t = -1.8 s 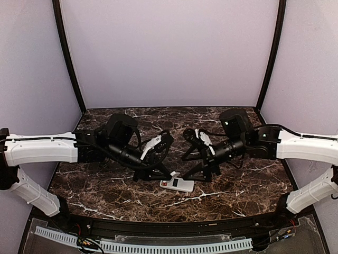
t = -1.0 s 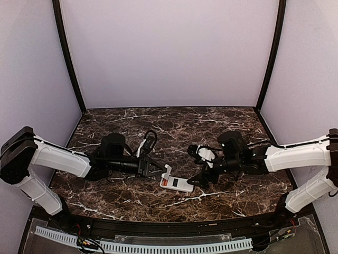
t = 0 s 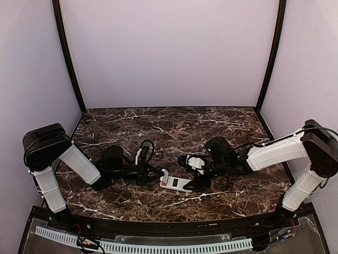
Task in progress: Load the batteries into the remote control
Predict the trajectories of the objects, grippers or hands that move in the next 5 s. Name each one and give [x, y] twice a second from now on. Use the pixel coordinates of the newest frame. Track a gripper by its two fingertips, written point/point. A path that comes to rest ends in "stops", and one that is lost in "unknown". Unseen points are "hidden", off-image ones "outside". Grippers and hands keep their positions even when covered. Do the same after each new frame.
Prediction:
robot's left gripper: [163, 174]/[163, 174] [162, 174]/[162, 174] [162, 176]/[162, 176] [164, 176]/[164, 175] [164, 177]/[164, 176] [164, 177]/[165, 177] [163, 179]/[164, 177] [158, 180]/[161, 178] [157, 178]/[161, 177] [158, 180]/[160, 180] [160, 181]/[163, 181]
robot's right gripper: [184, 188]/[187, 171] [181, 192]/[183, 175] [181, 193]/[183, 178] stops

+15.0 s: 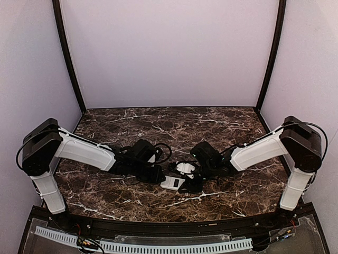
robot's left gripper: [162, 183]/[165, 183] [161, 183]/[165, 183] [161, 184]/[164, 184] [161, 184]/[164, 184] [161, 184]/[166, 184] [159, 185]/[166, 185] [153, 185]/[160, 186] [152, 182]/[158, 183] [154, 181]/[160, 182] [156, 181]/[162, 182] [162, 180]/[165, 180]
robot's right gripper: [179, 191]/[181, 180] [179, 191]/[181, 180] [179, 191]/[181, 181] [179, 191]/[181, 181] [179, 191]/[181, 181] [178, 191]/[181, 179] [177, 190]/[183, 174] [169, 175]/[175, 164] [168, 181]/[173, 172] [168, 180]/[172, 174] [169, 181]/[171, 177]

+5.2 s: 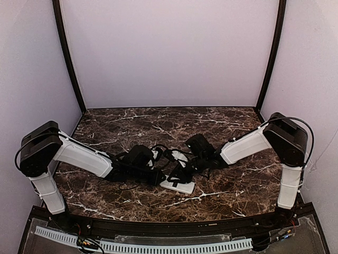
robot's left gripper: [162, 179]/[166, 180] [161, 182]/[166, 183] [161, 183]/[166, 184] [161, 182]/[167, 183] [162, 179]/[167, 180] [165, 177]/[168, 178] [163, 179]/[168, 180] [154, 184]/[161, 185] [142, 177]/[153, 177] [147, 176]/[155, 182] [154, 183]/[162, 192]
robot's right gripper: [170, 180]/[172, 177] [171, 181]/[174, 176] [181, 187]/[187, 176] [180, 191]/[184, 178] [178, 190]/[181, 180] [178, 190]/[181, 180] [178, 190]/[181, 180] [175, 191]/[180, 176] [183, 185]/[191, 169] [190, 176]/[199, 163] [181, 172]/[189, 163]

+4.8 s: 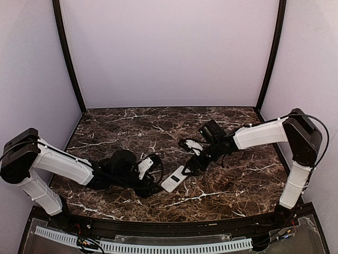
white remote control: [175, 179] [174, 180] [170, 185] stops
white battery cover: [167, 186] [165, 187] [159, 187] [155, 187] [156, 187] [157, 186] [157, 185] [157, 184] [156, 183] [156, 175] [158, 168]
robot's left gripper: [154, 179]/[161, 189] [153, 187]/[162, 192] [150, 184]/[158, 184] [149, 185]/[155, 184] [152, 187]/[157, 186] [153, 187]/[156, 186] [152, 186]/[154, 185] [152, 184]/[153, 183] [153, 183]/[154, 183] [152, 173]/[152, 173] [157, 168]/[157, 168]
robot's right gripper: [183, 173]/[191, 164] [181, 177]/[186, 170] [183, 192]/[186, 185] [179, 192]/[184, 178] [174, 193]/[176, 179] [173, 192]/[174, 181] [173, 193]/[174, 182] [173, 192]/[174, 181] [172, 194]/[175, 180] [178, 171]/[186, 155] [185, 168]/[180, 153]

